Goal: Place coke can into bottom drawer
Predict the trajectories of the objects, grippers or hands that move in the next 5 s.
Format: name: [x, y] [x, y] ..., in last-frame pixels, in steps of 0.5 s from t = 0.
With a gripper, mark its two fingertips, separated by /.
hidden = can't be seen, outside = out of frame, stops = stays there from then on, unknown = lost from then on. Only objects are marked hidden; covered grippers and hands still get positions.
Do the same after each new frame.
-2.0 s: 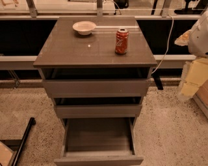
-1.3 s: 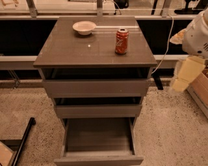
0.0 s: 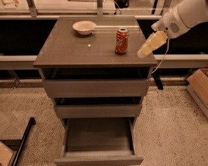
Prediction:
red coke can: [122, 41] [122, 41] [122, 41] [122, 41] [122, 41] [122, 40] [120, 39] [119, 39] [116, 45] [112, 56] [107, 68]
robot gripper: [140, 55]/[152, 27] [140, 53]/[153, 25] [131, 52]/[144, 28] [121, 49]/[134, 30] [115, 46]/[125, 31] [114, 43]/[120, 34] [112, 40]/[117, 33] [111, 41]/[116, 33] [108, 49]/[114, 37] [104, 61]/[109, 48] [100, 74]/[105, 59]

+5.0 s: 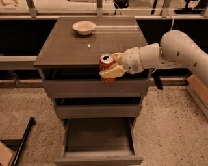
red coke can: [107, 68] [106, 69] [104, 77] [101, 106] [99, 117] [97, 120] [97, 126] [95, 129] [94, 132] [95, 136] [96, 138]
robot gripper: [100, 74]/[105, 59] [99, 76]/[103, 61] [97, 83]/[101, 68] [95, 111]/[99, 98] [93, 121]/[96, 109] [91, 125]/[94, 113] [91, 130]/[94, 119] [89, 132]/[92, 122] [88, 136]/[92, 126] [89, 139]/[93, 130] [91, 141]/[94, 132]

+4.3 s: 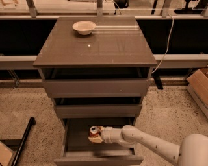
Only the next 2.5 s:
red coke can: [94, 135] [96, 137] [97, 139] [99, 141] [101, 142] [102, 144]
robot gripper: [89, 138]/[92, 129] [90, 140]/[94, 131] [92, 142]/[95, 133] [94, 144]/[97, 135] [96, 145]/[99, 136] [95, 151]/[104, 132]

